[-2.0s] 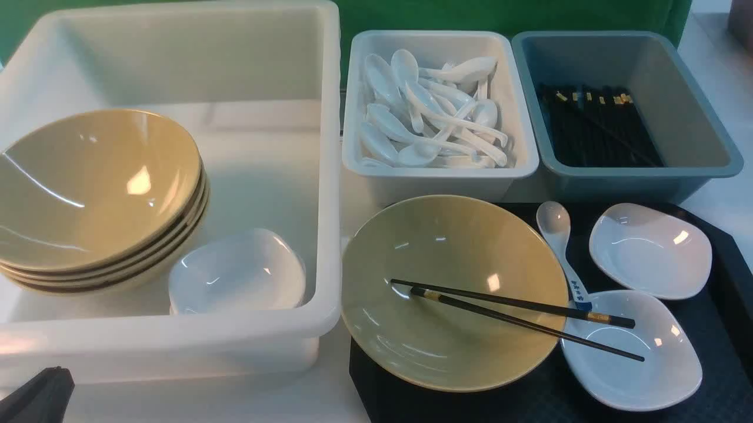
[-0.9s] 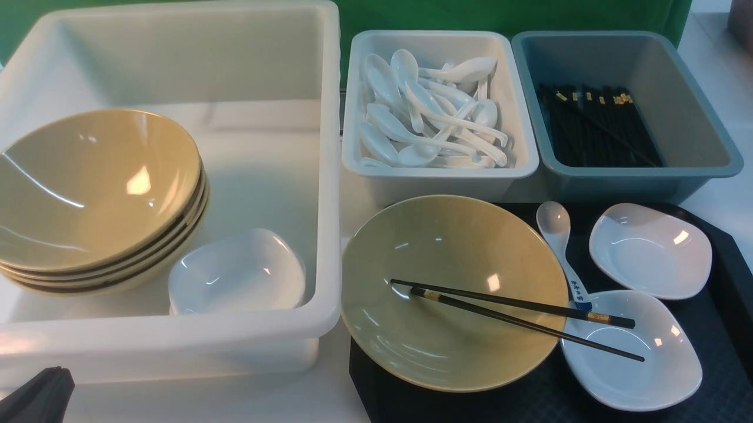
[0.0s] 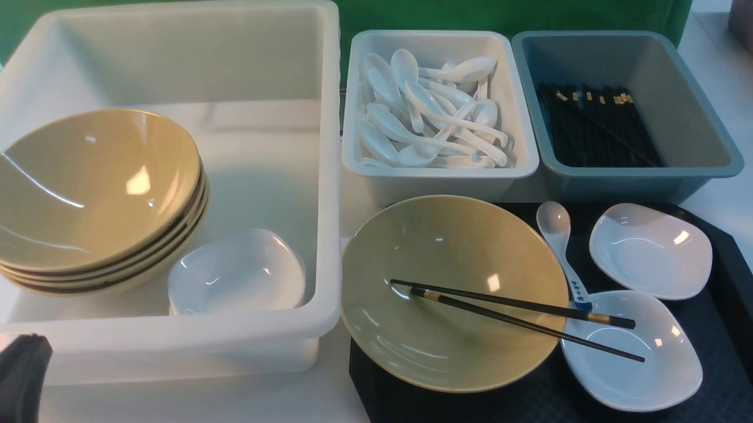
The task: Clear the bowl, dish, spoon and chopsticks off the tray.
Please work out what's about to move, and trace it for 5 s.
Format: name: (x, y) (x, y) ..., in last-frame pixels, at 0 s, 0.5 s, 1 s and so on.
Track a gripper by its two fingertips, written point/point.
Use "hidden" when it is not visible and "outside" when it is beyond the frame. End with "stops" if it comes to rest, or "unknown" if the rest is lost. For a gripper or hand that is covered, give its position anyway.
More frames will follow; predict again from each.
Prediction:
black chopstick with gold band: (513, 302) (513, 302) (513, 302) (513, 302) (513, 302) (513, 302) (513, 302) (529, 266) (572, 183) (607, 118) (607, 123)
black chopstick with gold band: (527, 324) (527, 324) (527, 324) (527, 324) (527, 324) (528, 322) (529, 319) (549, 272) (597, 180) (636, 108) (640, 118)
robot's left gripper: (36, 345)/(36, 345) outside outside outside (400, 203)/(401, 203) (482, 277)/(486, 313) (481, 293)/(480, 328) (483, 304)/(483, 306) (519, 244)/(519, 246) (623, 113)/(624, 115) (630, 50)/(634, 53)

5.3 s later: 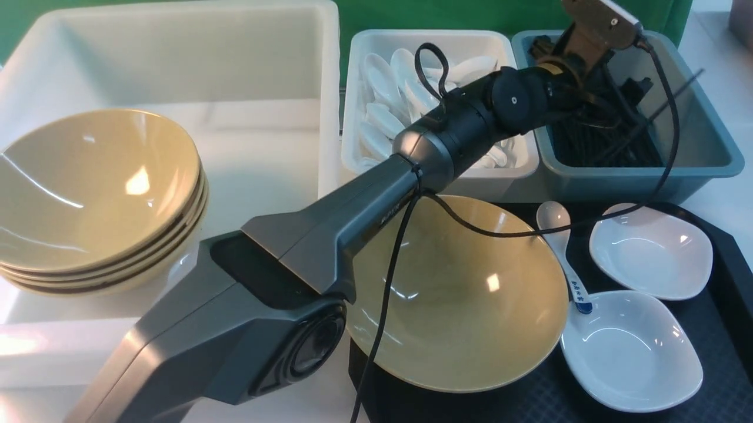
black chopstick with gold band: (642, 123) (615, 129) stops
large tan bowl: (454, 293) (454, 293) (454, 293) (454, 293) (454, 293) (475, 301) (502, 310) (498, 276) (409, 126) (218, 105) (95, 125)
white spoon with blue pattern: (562, 254) (562, 254) (562, 254) (562, 254) (562, 254) (566, 254) (572, 254) stops
small white dish: (632, 350) (632, 350) (632, 350) (632, 350) (632, 350) (636, 352) (645, 354) (653, 357) stops
robot's left gripper: (616, 59)/(649, 83) (634, 47)/(642, 54) (448, 106)/(448, 106) (381, 197)/(405, 216) (392, 214)/(418, 238) (426, 247)/(439, 256) (439, 256)/(446, 261) (437, 207)/(437, 208) (401, 89)/(402, 90) (50, 62)/(51, 61) outside
robot's right gripper: outside outside (745, 324)/(749, 323) (746, 321)/(751, 319) (748, 314)/outside (748, 312)/outside (748, 312)/outside (748, 312)/outside (747, 312)/outside (743, 305)/outside (741, 308)/(752, 303)

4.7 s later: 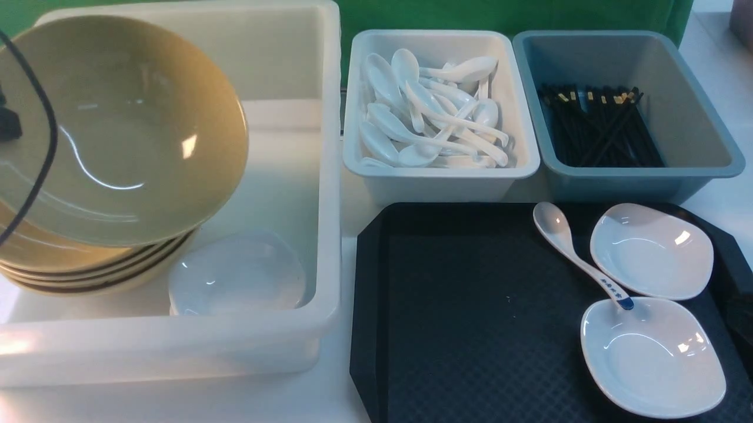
large tan bowl: (115, 130) (81, 122) (83, 145) (85, 167) (86, 181) stops
white spoon with blue pattern: (578, 254) (578, 254) (578, 254) (578, 254) (578, 254) (578, 254) (578, 254) (574, 255) (548, 204) (488, 145) (452, 109)
robot's left gripper: (13, 121)/(14, 120) outside outside outside (32, 168)/(32, 168) outside (280, 315)/(280, 315) (266, 308)/(266, 308) (260, 295)/(260, 295) (257, 290)/(257, 290) (273, 336)/(273, 336)
robot's right gripper: (742, 306)/(752, 302) (741, 308)/(752, 303) (740, 308)/(752, 304) (739, 308)/outside (738, 308)/outside (709, 329)/(730, 321) (611, 275)/(644, 266) (592, 293)/(606, 290) (580, 244)/(593, 238) (491, 74)/(508, 68) (588, 146)/(627, 129)

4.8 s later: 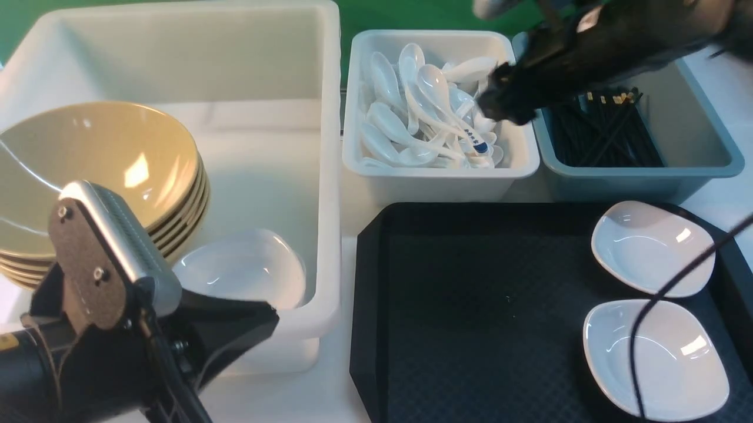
small white dish: (655, 360) (644, 358) (633, 357) (629, 296) (427, 192) (256, 217) (234, 258) (234, 266) (233, 273) stops
small white dish: (653, 249) (653, 249) (653, 249) (653, 249) (653, 249) (653, 249) (652, 251) (650, 255) (649, 259) (634, 272) (629, 276)
robot's left gripper: (269, 316)/(269, 316) (271, 309)/(271, 310) (256, 302)/(256, 302) (110, 247)/(111, 247) (22, 235)/(22, 235) (40, 275)/(40, 275) (40, 273)/(40, 273) (39, 272)/(39, 272) (46, 269)/(47, 269) stops
robot's right gripper: (488, 107)/(521, 88) (676, 336)/(721, 329) (667, 354)/(705, 357) (695, 305)/(701, 305) (490, 116)/(495, 114) (267, 197)/(272, 194) (263, 207)/(295, 185) (523, 83)/(543, 71) (653, 261)/(655, 260) (588, 269)/(591, 268) (652, 268)/(692, 263)

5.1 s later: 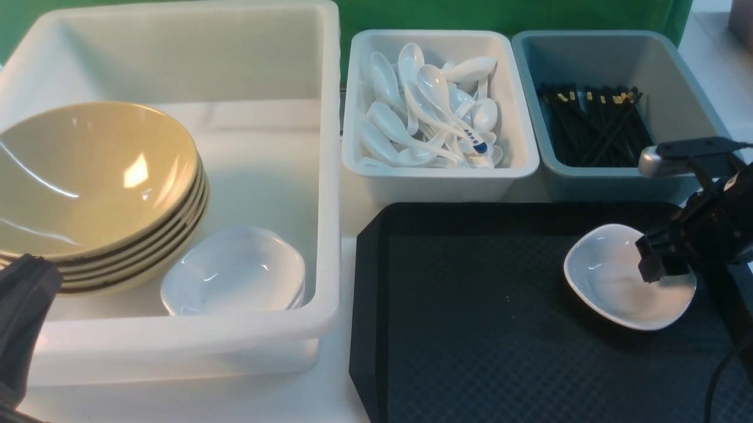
small white dish: (629, 276) (635, 296) (390, 253) (239, 251) (234, 275) stops
robot's left gripper: (46, 268)/(47, 268) (46, 268)/(47, 268) (46, 268)/(47, 268) (46, 268)/(46, 268) (46, 268)/(46, 268) (46, 268)/(46, 268) (46, 268)/(46, 268) (46, 268)/(46, 268) (46, 268)/(46, 268) (46, 268)/(46, 268) (17, 298)/(17, 299)
robot's right gripper: (647, 272)/(687, 267) (674, 278)/(682, 277) (407, 110)/(412, 108) (261, 201)/(286, 184) (551, 67)/(554, 64) (718, 224)/(722, 222) outside outside outside stops

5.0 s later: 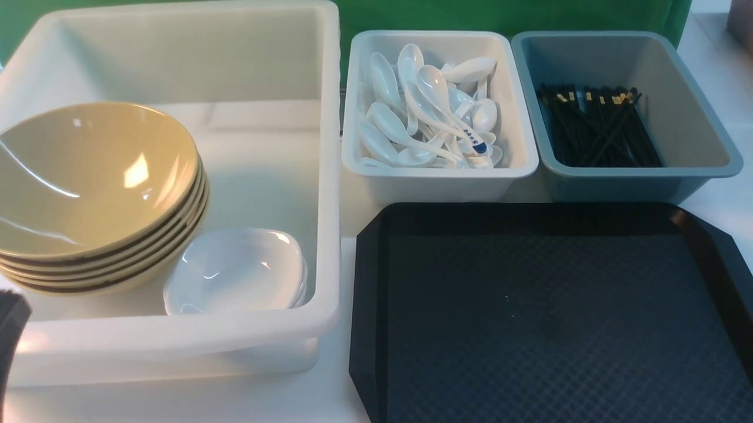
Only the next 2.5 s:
robot's left gripper: (17, 298)/(17, 299) (34, 383)/(34, 383) (48, 381)/(49, 381) stops

